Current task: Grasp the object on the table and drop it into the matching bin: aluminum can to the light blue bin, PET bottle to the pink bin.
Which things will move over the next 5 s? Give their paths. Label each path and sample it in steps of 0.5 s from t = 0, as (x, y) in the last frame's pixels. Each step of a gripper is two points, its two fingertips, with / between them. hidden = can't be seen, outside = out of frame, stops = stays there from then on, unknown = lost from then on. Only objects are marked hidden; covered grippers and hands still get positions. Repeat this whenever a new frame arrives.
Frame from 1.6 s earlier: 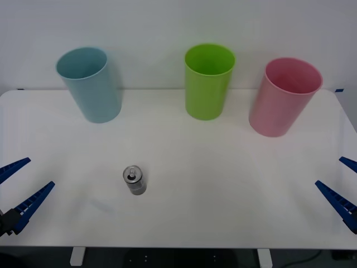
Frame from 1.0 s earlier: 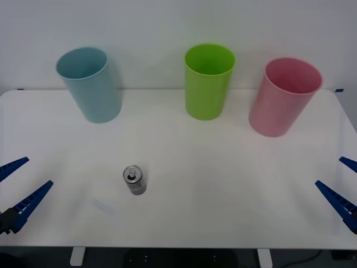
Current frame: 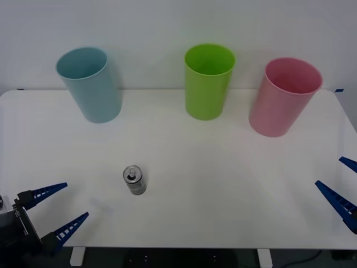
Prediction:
aluminum can: (134, 180) (134, 180) (134, 180) (134, 180) (134, 180) (134, 180) (134, 180) (134, 180) (135, 181) (128, 176) (112, 160)
robot's left gripper: (85, 211)/(65, 184) (96, 215)/(77, 189) (112, 207)/(91, 184) (127, 201)/(106, 179) (136, 196)/(115, 174) (143, 193)/(121, 171) (149, 189)/(127, 168) (147, 186)/(132, 171) (142, 178)/(141, 177) (137, 172)/(135, 171) (119, 156)/(118, 155)

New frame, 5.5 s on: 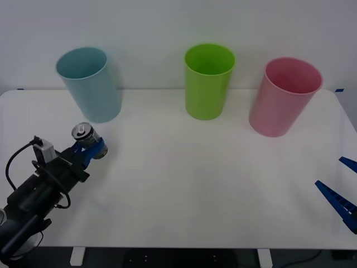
aluminum can: (90, 141) (70, 120) (60, 94) (47, 60) (51, 44) (61, 36) (72, 32) (73, 31) hidden hidden hidden
robot's left gripper: (98, 136)/(96, 136) (78, 115)/(76, 115) (67, 90)/(65, 90) (53, 53)/(51, 53) (55, 37)/(53, 37) (68, 33)/(66, 32) (77, 28)/(75, 28) (77, 28)/(74, 28) (88, 32)/(59, 28) (89, 31)/(55, 28) (83, 39)/(50, 37)

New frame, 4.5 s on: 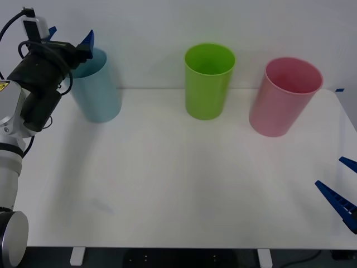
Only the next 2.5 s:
robot's left gripper: (89, 32)/(55, 29) (83, 40)/(50, 38) (73, 61)/(43, 57) (62, 100)/(36, 89) (64, 142)/(40, 121) (71, 169)/(49, 142)

